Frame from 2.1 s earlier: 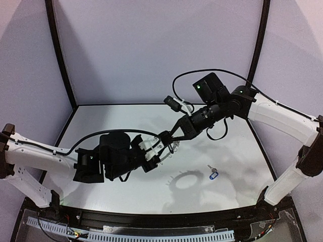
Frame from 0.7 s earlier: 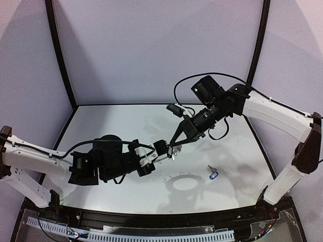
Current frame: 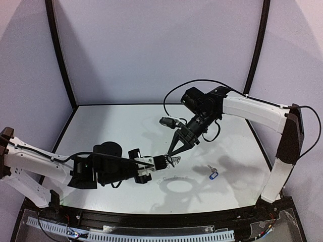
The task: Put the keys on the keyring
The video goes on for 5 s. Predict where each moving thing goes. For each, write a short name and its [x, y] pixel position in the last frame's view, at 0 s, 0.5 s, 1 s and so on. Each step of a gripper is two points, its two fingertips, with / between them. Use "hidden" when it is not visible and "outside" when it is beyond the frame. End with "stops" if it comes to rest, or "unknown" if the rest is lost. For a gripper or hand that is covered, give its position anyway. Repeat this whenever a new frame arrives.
metal ring disc with keyrings: [164, 162] [166, 167] [165, 160] [165, 154] [165, 153] [166, 155] [166, 154] [166, 153] [167, 153] [168, 146] [167, 141]
key with black tag: [170, 159] [170, 154] [170, 151] [171, 147] [170, 144] [169, 144] [170, 142] [172, 141] [170, 142] [171, 141] [169, 138]
left gripper: [166, 157]/[167, 158] [166, 152]/[167, 154] [155, 142]/[158, 147] [150, 132]/[152, 135] [161, 136]/[161, 138] [165, 138]/[165, 140] [167, 140]/[167, 142] [169, 142]/[169, 145] [168, 142]/[169, 146] [168, 138]/[169, 143] [167, 134]/[168, 139]
right gripper: [168, 153]/[169, 155] [167, 146]/[168, 148] [167, 143]/[168, 145] [168, 139]/[169, 141] [167, 136]/[168, 138] [167, 136]/[168, 138] [167, 135]/[168, 137] [168, 134]/[169, 136] [168, 135]/[169, 137] [168, 132]/[169, 134] [169, 129]/[169, 131]

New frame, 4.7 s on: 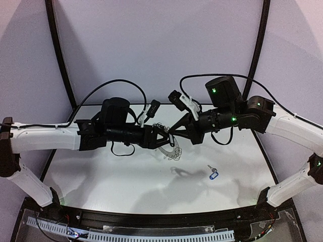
metal ring disc with keyrings: [168, 142] [167, 140] [167, 144] [167, 150] [167, 154] [167, 154] [172, 154] [169, 156] [171, 157] [181, 156] [177, 155]
key with black tag: [171, 139] [168, 137] [169, 137] [171, 138] [173, 139] [173, 137] [176, 135] [174, 140] [174, 145] [180, 149] [180, 145]
left gripper: [169, 136]/[170, 141] [166, 132]/[167, 138] [166, 132]/[167, 137] [167, 132]/[168, 137] [168, 133]/[169, 138] [169, 137]/[170, 140] [169, 137]/[169, 139] [168, 138]/[168, 140] [166, 139]/[167, 142] [166, 138]/[168, 144] [170, 140]/[175, 147]
right gripper: [169, 131]/[169, 133] [169, 129]/[169, 131] [168, 129]/[169, 131] [168, 131]/[169, 133] [168, 132]/[169, 134] [169, 133]/[170, 135] [170, 133]/[171, 135] [170, 134]/[171, 136] [173, 138]/[174, 140] [178, 144]/[180, 146] [178, 140]/[180, 142]

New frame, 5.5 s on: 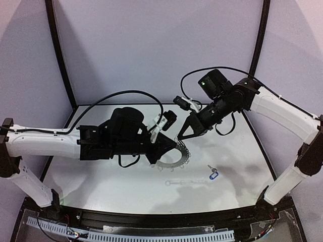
metal ring disc with keyrings: [171, 154] [172, 153] [174, 151] [177, 146] [176, 146] [175, 148] [175, 152] [179, 153] [184, 154] [183, 154] [177, 162]
key with black tag: [181, 143] [181, 141] [181, 139] [180, 135] [178, 132] [177, 136] [178, 139] [182, 140] [186, 141] [187, 141] [184, 147]
left gripper: [176, 143]/[177, 145] [179, 143]/[179, 145] [178, 141]/[179, 144] [179, 135]/[180, 140] [177, 134]/[179, 137] [176, 137]/[177, 139] [177, 139]/[178, 141] [177, 140]/[179, 144] [177, 140]/[179, 147] [176, 138]/[181, 147] [173, 141]/[177, 149]
right gripper: [177, 137]/[179, 139] [177, 136]/[178, 138] [175, 135]/[176, 137] [174, 133]/[175, 135] [175, 131]/[176, 133] [175, 134]/[176, 136] [178, 138]/[179, 140] [180, 138]/[182, 140] [183, 137]/[184, 139] [184, 137]/[186, 139] [186, 141]/[188, 143]

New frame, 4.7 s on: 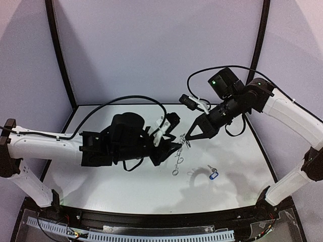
metal ring disc with keyrings: [179, 154] [176, 167] [186, 156] [178, 163] [182, 160] [179, 160] [176, 156] [176, 156] [177, 159] [180, 156] [183, 154]
key with black tag: [187, 142] [183, 150] [187, 149] [180, 149] [180, 148] [182, 147] [183, 145] [184, 146] [185, 148] [187, 147] [189, 146]
left gripper: [176, 137]/[182, 145] [172, 144]/[174, 151] [173, 148]/[175, 158] [176, 141]/[178, 152] [177, 142]/[179, 151] [177, 139]/[180, 147] [177, 138]/[179, 142] [177, 141]/[178, 143] [175, 142]/[177, 148] [170, 140]/[177, 153] [166, 137]/[176, 158]
right gripper: [185, 137]/[186, 139] [187, 144]/[189, 146] [184, 141]/[185, 144] [182, 141]/[183, 143] [180, 139]/[181, 141] [179, 138]/[180, 141] [179, 137]/[180, 140] [180, 139]/[181, 141] [182, 141]/[183, 143] [183, 140]/[184, 142] [184, 140]/[185, 142]

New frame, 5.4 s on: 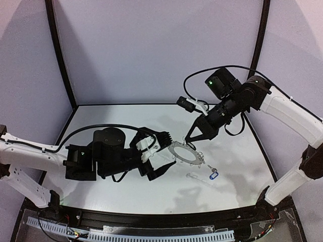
metal ring disc with keyrings: [185, 153] [182, 158] [178, 164] [181, 164] [172, 148] [165, 136] [170, 131] [170, 143] [167, 149] [164, 150] [162, 152]
key with black tag: [190, 145] [190, 144] [190, 147] [191, 146] [186, 147] [184, 146] [178, 145] [173, 160] [173, 167] [175, 166] [176, 166]
left gripper: [163, 135]/[176, 162] [162, 134]/[174, 158] [167, 143]/[175, 165] [166, 153]/[176, 163] [163, 144]/[167, 150] [160, 136]/[160, 138] [159, 132]/[160, 134] [157, 140]/[157, 142] [155, 146]/[155, 148] [155, 147]/[155, 149] [154, 148]/[154, 150]
right gripper: [185, 139]/[186, 141] [186, 139]/[187, 141] [186, 141]/[188, 144] [188, 140]/[190, 143] [191, 141]/[191, 145] [195, 138]/[194, 145] [204, 131]/[201, 148] [206, 134]/[209, 156] [203, 137]/[209, 160] [199, 139]/[204, 160] [194, 140]/[199, 160]

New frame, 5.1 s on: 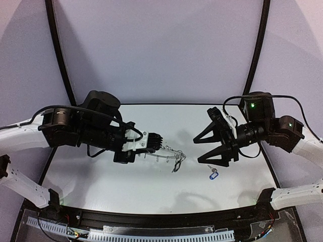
metal ring disc with keyrings: [161, 152] [169, 127] [168, 108] [167, 105] [167, 108] [169, 113] [170, 120] [170, 120] [169, 121] [167, 123] [164, 124]
key with black tag: [177, 166] [185, 139] [179, 126] [173, 123] [173, 127] [176, 133] [179, 140] [179, 141] [178, 141] [175, 141] [172, 141]
left gripper: [154, 148]/[154, 150] [159, 126]/[160, 128] [157, 110]/[158, 112] [154, 106]/[155, 108] [154, 110]/[154, 112] [156, 114]/[156, 117] [157, 119]/[157, 121] [157, 120]/[157, 122] [157, 121]/[157, 123] [155, 123]/[155, 125] [153, 126]/[153, 128]
right gripper: [193, 141]/[198, 160] [195, 133]/[196, 153] [197, 128]/[194, 142] [191, 123]/[188, 131] [188, 120]/[190, 127] [187, 118]/[191, 125] [184, 116]/[190, 123] [185, 119]/[187, 124] [185, 121]/[185, 125] [183, 121]/[184, 125] [182, 121]/[182, 125]

